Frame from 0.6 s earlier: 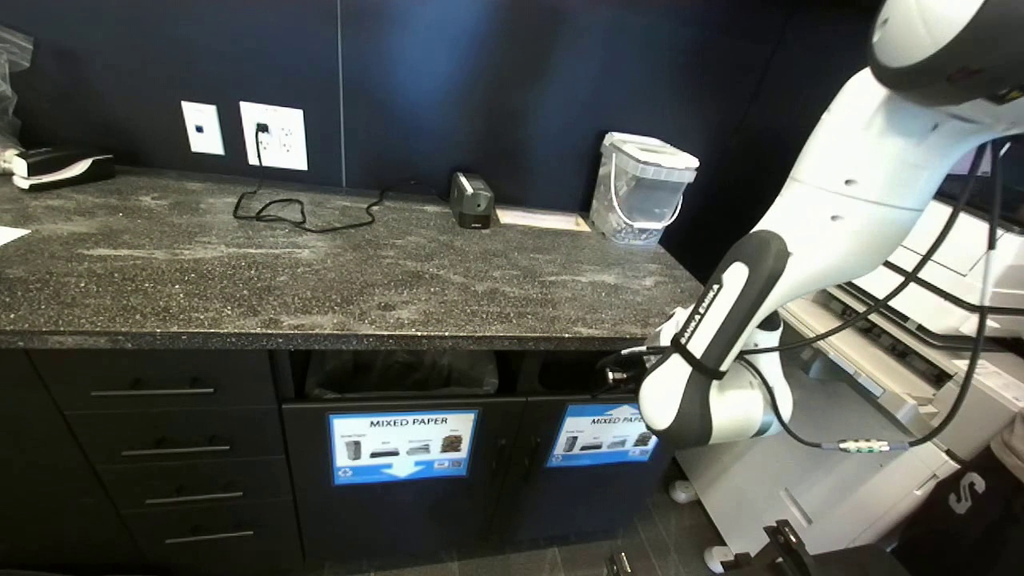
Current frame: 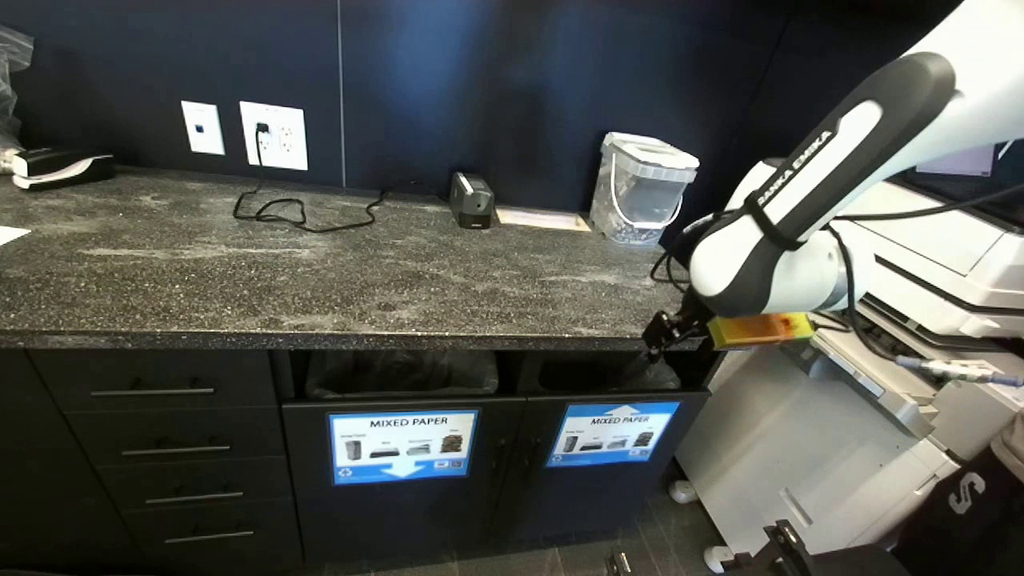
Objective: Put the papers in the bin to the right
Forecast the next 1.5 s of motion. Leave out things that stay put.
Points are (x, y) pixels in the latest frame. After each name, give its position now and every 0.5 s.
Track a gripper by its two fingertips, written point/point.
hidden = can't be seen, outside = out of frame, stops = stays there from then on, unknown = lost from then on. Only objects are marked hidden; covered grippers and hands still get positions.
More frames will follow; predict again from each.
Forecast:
gripper: (697, 354)/(653, 359) (775, 297)/(721, 306) (807, 251)/(735, 246) (848, 217)/(761, 207)

